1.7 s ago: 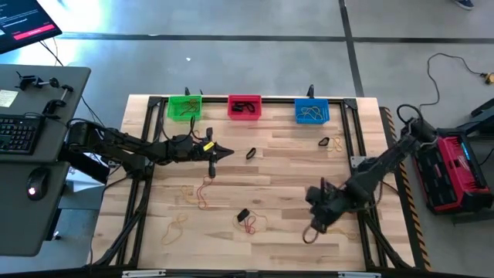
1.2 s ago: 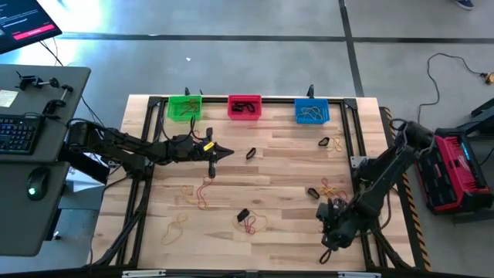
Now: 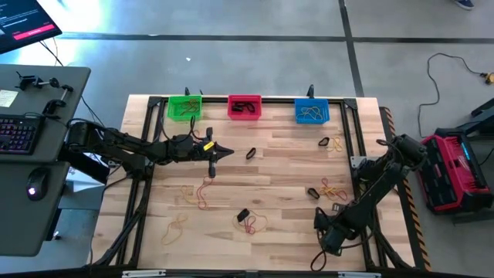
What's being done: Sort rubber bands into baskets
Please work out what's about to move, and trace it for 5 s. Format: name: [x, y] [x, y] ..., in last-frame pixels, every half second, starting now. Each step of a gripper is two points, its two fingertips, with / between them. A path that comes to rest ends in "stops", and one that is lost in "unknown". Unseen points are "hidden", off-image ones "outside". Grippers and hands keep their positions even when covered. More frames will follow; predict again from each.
yellow rubber band: hidden [327, 240] hidden hidden hidden hidden hidden hidden hidden hidden [310, 116]
robot's right gripper: [332, 234]/[332, 234] [317, 221]/[317, 221] [303, 188]/[303, 188] [306, 129]/[306, 129] [319, 100]/[319, 100] [319, 96]/[319, 96] [317, 102]/[317, 102] [316, 102]/[316, 102] [315, 103]/[315, 103] [315, 107]/[315, 107] [314, 111]/[317, 110]

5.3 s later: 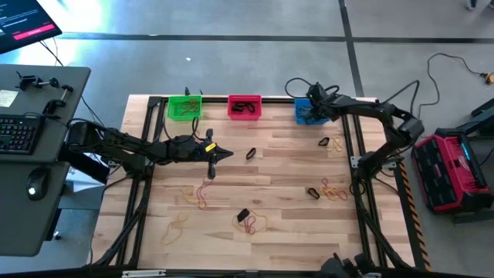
robot's left gripper: [234, 154]/[234, 154] [233, 154]/[233, 154] [233, 155]/[234, 157] [242, 152]/[244, 158] [244, 151]/[249, 159] [244, 150]/[248, 159] [245, 149]/[249, 158] [251, 151]/[255, 159] [253, 155]/[253, 155] [246, 123]/[246, 123] [239, 103]/[239, 103]
robot's right gripper: [317, 113]/[322, 111] [302, 113]/[302, 113] [279, 139]/[279, 139] [278, 147]/[278, 147] stops

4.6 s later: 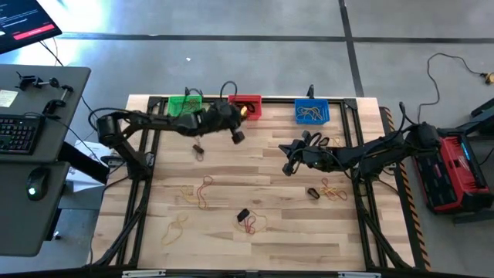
robot's left gripper: [245, 118]/[245, 118] [238, 100]/[238, 100] [242, 102]/[242, 102] [243, 107]/[243, 107] [241, 110]/[241, 110] [240, 103]/[242, 107] [246, 104]/[246, 106] [243, 114]/[243, 114] [238, 139]/[238, 139] [240, 149]/[240, 149] [240, 149]/[240, 149]
robot's right gripper: [279, 146]/[279, 146] [279, 146]/[279, 146] [279, 146]/[279, 146] [279, 146]/[279, 146] [279, 146]/[279, 146] [278, 146]/[278, 146] [278, 146]/[278, 146] [277, 150]/[277, 150] [295, 169]/[295, 168] [319, 181]/[323, 178] [322, 185]/[327, 183]

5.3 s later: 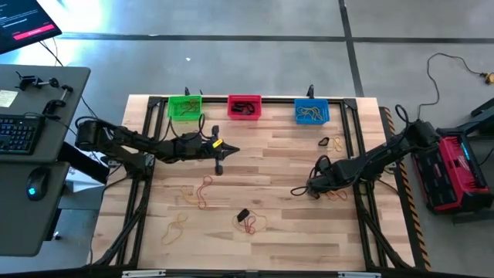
red rubber band: [333, 189] [333, 189] [331, 187] [326, 183] [322, 178] [318, 173] [315, 170] [310, 167] [293, 159] [278, 158] [275, 159]
robot's left gripper: [240, 149]/[240, 149] [240, 150]/[240, 150] [240, 150]/[240, 150] [240, 150]/[240, 150] [239, 150]/[239, 150] [239, 150]/[239, 150] [239, 150]/[239, 150] [240, 150]/[240, 150] [242, 154]/[242, 155] [260, 159]/[260, 167] [269, 155]/[270, 165]
robot's right gripper: [323, 184]/[328, 183] [325, 183]/[325, 183] [322, 176]/[322, 176] [319, 169]/[319, 169] [317, 168]/[317, 168] [314, 165]/[314, 165] [313, 163]/[313, 163] [307, 160]/[307, 160] [295, 152]/[295, 152] [278, 154]/[278, 154] [276, 155]/[276, 155]

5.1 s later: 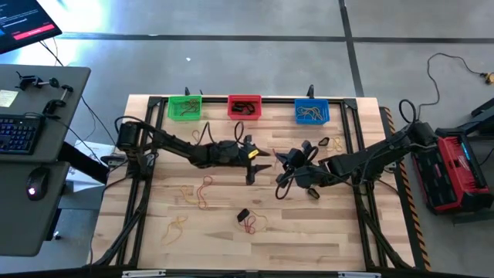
red rubber band: [275, 159] [273, 159] [272, 159] [271, 159] [270, 159] [269, 160] [258, 154] [232, 130] [213, 116] [201, 107] hidden
robot's left gripper: [271, 156]/[271, 165] [273, 158]/[273, 168] [275, 160]/[275, 169] [275, 163]/[275, 166] [275, 165]/[275, 165] [273, 167]/[273, 167] [260, 157]/[260, 157] [235, 131]/[235, 131] [216, 113]/[216, 113] [203, 101]/[203, 101] [189, 98]/[189, 98]

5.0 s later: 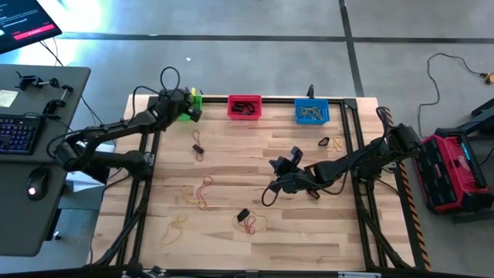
robot's left gripper: [189, 98]/[189, 98] [190, 102]/[190, 102] [187, 102]/[187, 102] [188, 106]/[188, 106] [187, 103]/[190, 105] [190, 100]/[194, 103] [211, 110]/[213, 112] [223, 136]/[224, 137] [209, 185]/[209, 186] [185, 214]/[185, 215] [176, 213]/[176, 217]
robot's right gripper: [270, 161]/[270, 161] [269, 163]/[269, 163] [268, 163]/[268, 163] [268, 164]/[268, 164] [268, 164]/[268, 164] [268, 164]/[268, 164] [269, 162]/[269, 162] [269, 162]/[269, 162] [269, 162]/[269, 162] [264, 170]/[264, 170] [259, 175]/[259, 175]

